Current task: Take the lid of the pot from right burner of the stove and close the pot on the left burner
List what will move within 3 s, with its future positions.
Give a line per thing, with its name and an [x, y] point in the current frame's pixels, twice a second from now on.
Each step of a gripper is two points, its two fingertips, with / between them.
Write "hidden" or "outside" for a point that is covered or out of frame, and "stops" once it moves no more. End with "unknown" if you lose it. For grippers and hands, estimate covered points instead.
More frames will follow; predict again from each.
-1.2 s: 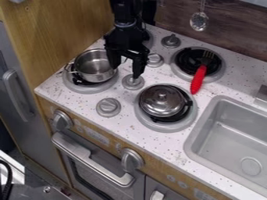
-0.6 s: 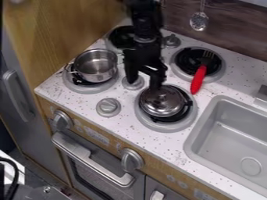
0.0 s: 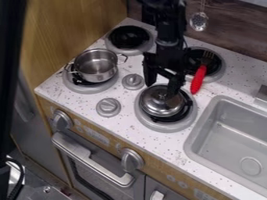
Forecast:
round steel lid: [162, 101] [162, 100] [147, 82] [117, 47] [100, 56] [95, 58] [93, 61]
black robot gripper: [149, 86]/[170, 97] [153, 96]/[166, 103] [143, 79]/[149, 82] [113, 44]/[119, 47] [96, 52]/[103, 55] [89, 55]/[97, 58] [81, 61]/[96, 63]

